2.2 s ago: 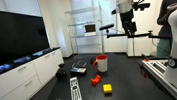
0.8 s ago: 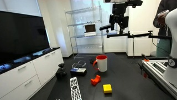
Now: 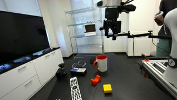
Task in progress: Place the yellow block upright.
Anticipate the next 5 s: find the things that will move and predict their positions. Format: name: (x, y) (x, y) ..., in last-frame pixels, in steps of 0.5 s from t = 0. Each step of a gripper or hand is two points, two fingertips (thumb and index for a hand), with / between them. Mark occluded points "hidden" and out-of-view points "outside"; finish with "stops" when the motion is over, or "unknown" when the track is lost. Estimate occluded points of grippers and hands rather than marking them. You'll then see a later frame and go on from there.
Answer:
human hand: (159, 17)/(155, 19) (159, 22)/(156, 25) (160, 26)/(157, 29) (162, 23)/(159, 26) (163, 21)/(161, 24) outside outside outside (162, 24)/(159, 27) (165, 26)/(162, 28) outside
gripper: (106, 36)/(113, 40) (105, 41)/(116, 43) (97, 49)/(109, 54) (85, 59)/(99, 65) (84, 63)/(99, 70) (95, 71)/(110, 78) (99, 76)/(114, 82) (99, 75)/(113, 81) (102, 74)/(115, 82) (102, 74)/(110, 84) (110, 81)/(115, 94)

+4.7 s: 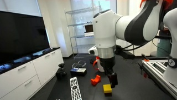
yellow block: (107, 89) (107, 89) (107, 89) (107, 89) (107, 89) (105, 89) (100, 88) (97, 87) (93, 85) (73, 75) (78, 81)
human hand: (166, 27)/(164, 29) outside (164, 27)/(161, 30) (163, 25)/(160, 27) (163, 25)/(160, 27) (164, 25)/(161, 27) outside outside outside outside outside
gripper: (106, 75)/(112, 87) (109, 82)/(115, 95) (109, 83)/(114, 96) (106, 83)/(110, 96) (106, 86)/(109, 95) (104, 87)/(106, 94) (95, 83)/(95, 89) (97, 86)/(97, 93) (94, 83)/(93, 90) (73, 73)/(70, 79) (80, 79)/(76, 85)

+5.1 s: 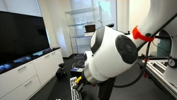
yellow block: (79, 82) (81, 84) (83, 86) (84, 88) (84, 88) (85, 88) (85, 88) (88, 89) stops
gripper: (81, 79)/(77, 86) (84, 83)/(80, 89) (85, 85)/(81, 91) (86, 86)/(81, 92) (86, 86)/(81, 92) (86, 86)/(81, 92) (86, 85)/(81, 91) (88, 84)/(82, 92) (91, 82)/(82, 94) (90, 69)/(83, 80) (92, 56)/(90, 66)

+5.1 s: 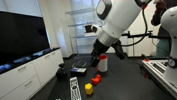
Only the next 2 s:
human hand: (160, 2)/(156, 4) (162, 1)/(159, 4) (164, 1)/(161, 3) (162, 1)/(159, 3) (162, 2)/(159, 4)
gripper: (91, 55)/(90, 66) (87, 57)/(86, 68) (90, 59)/(90, 69) (92, 65)/(94, 77) (91, 64)/(93, 75)

